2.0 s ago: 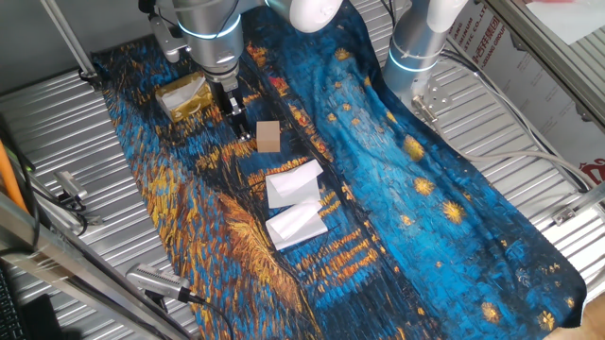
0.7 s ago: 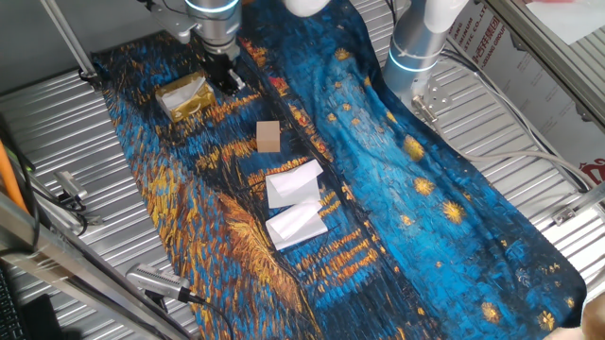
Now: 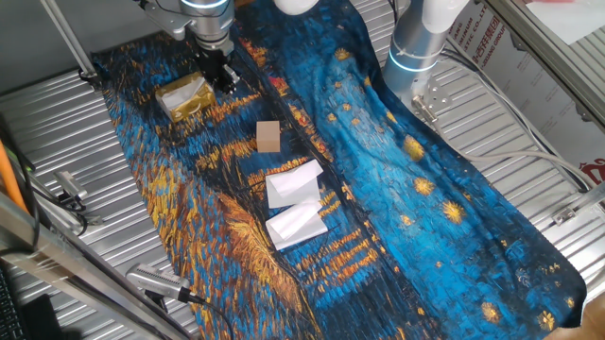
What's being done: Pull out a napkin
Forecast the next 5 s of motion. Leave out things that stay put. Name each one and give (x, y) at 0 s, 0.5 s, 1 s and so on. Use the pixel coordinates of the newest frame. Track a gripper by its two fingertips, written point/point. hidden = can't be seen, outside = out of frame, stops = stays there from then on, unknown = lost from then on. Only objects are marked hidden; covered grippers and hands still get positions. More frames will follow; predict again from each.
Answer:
gripper: (221, 94)/(220, 93) (221, 95)/(219, 94) (221, 94)/(220, 94) (221, 94)/(217, 90) (215, 101)/(201, 91) (222, 105)/(195, 85) (222, 105)/(195, 85) (225, 103)/(194, 85) (225, 102)/(192, 88) (223, 102)/(195, 87) (219, 105)/(199, 84)

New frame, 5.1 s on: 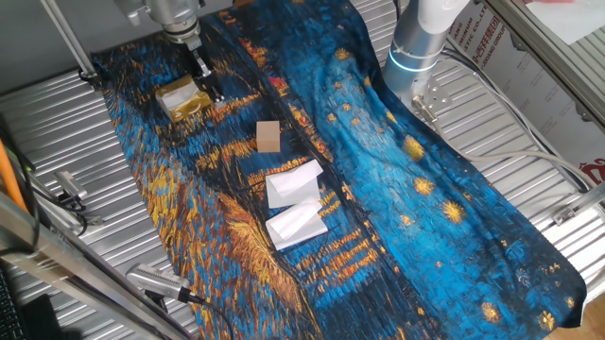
white napkin: (182, 94) (182, 94) (182, 94) (182, 94) (182, 94) (182, 94) (182, 94) (182, 94) (184, 91) (188, 88) (194, 90)
gripper: (218, 106)/(200, 83) (217, 106)/(200, 83) (220, 112)/(200, 90) (216, 105)/(196, 87) (207, 99)/(186, 82) (204, 99)/(189, 87) (200, 95)/(189, 87) (197, 92)/(193, 89) (192, 79)/(192, 79) (190, 71)/(190, 71) (195, 71)/(195, 71)

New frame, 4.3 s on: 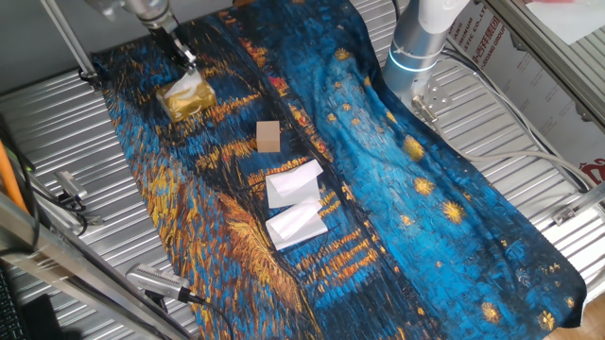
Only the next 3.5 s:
white napkin: (185, 88) (191, 90) (197, 91) (202, 93) (205, 104) (210, 116) (218, 129) (218, 129)
gripper: (190, 72)/(190, 72) (193, 70)/(193, 70) (196, 75)/(196, 75) (203, 84)/(203, 84) (200, 92)/(200, 92) (202, 93)/(202, 93) (202, 98)/(198, 88) (203, 102)/(194, 79)

